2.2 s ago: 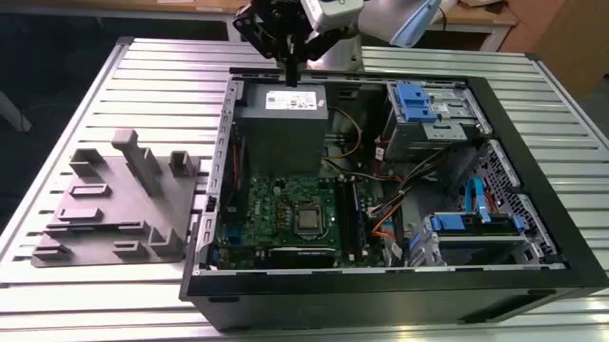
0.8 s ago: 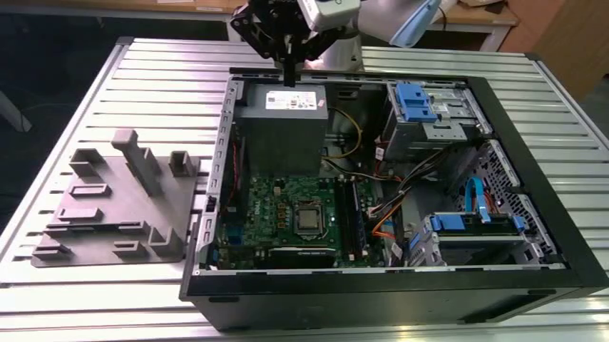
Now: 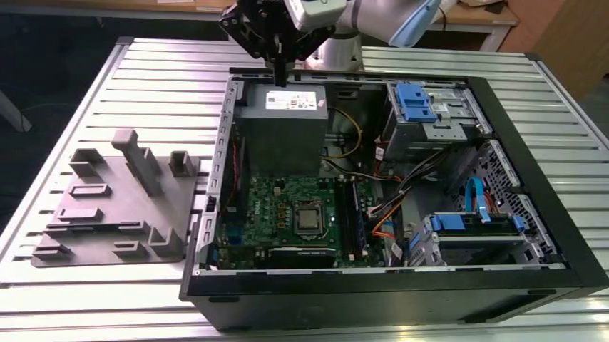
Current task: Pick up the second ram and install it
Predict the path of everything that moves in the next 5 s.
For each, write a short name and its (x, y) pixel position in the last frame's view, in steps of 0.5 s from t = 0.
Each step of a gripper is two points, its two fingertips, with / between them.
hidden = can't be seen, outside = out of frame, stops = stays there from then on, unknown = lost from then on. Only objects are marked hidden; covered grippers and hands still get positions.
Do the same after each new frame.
gripper: (282, 89)/(282, 89) (275, 89)/(275, 89) (265, 89)/(265, 89) (256, 90)/(256, 90) (248, 90)/(248, 90) (241, 90)/(241, 90) (233, 91)/(233, 91) (225, 91)/(225, 91) (218, 92)/(218, 92) (211, 93)/(211, 93) (205, 94)/(205, 94)

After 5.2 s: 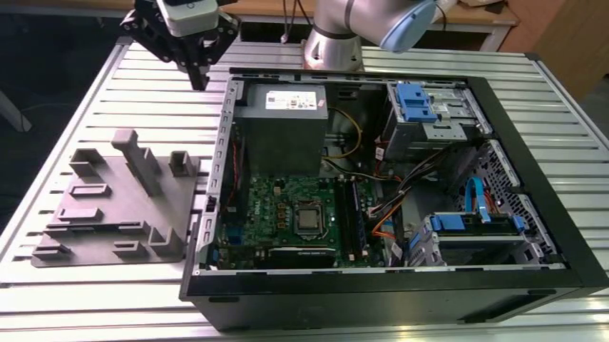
gripper: (203, 94)/(203, 94) (197, 95)/(197, 95) (190, 96)/(190, 96) (184, 97)/(184, 97) (179, 97)/(179, 97) (176, 98)/(176, 98) (171, 98)/(171, 98) (167, 99)/(167, 99) (162, 101)/(162, 101) (158, 103)/(158, 103) (154, 106)/(154, 106)

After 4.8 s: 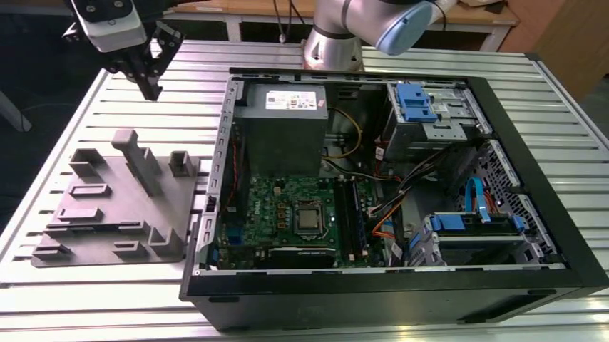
gripper: (155, 104)/(155, 104) (153, 107)/(153, 107) (150, 109)/(150, 109) (147, 111)/(147, 111) (142, 114)/(142, 114) (134, 118)/(134, 118) (126, 122)/(126, 122) (119, 126)/(119, 126) (113, 130)/(113, 130) (105, 134)/(105, 134) (97, 138)/(97, 138)

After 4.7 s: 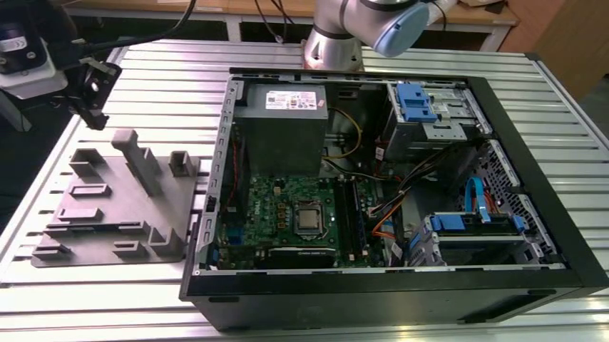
gripper: (103, 135)/(103, 135) (93, 140)/(93, 140) (85, 146)/(85, 146) (81, 154)/(81, 154) (80, 159)/(80, 159) (80, 159)/(80, 159) (80, 166)/(80, 166) (78, 176)/(78, 176) (78, 186)/(78, 186) (78, 190)/(78, 190) (79, 193)/(79, 193)

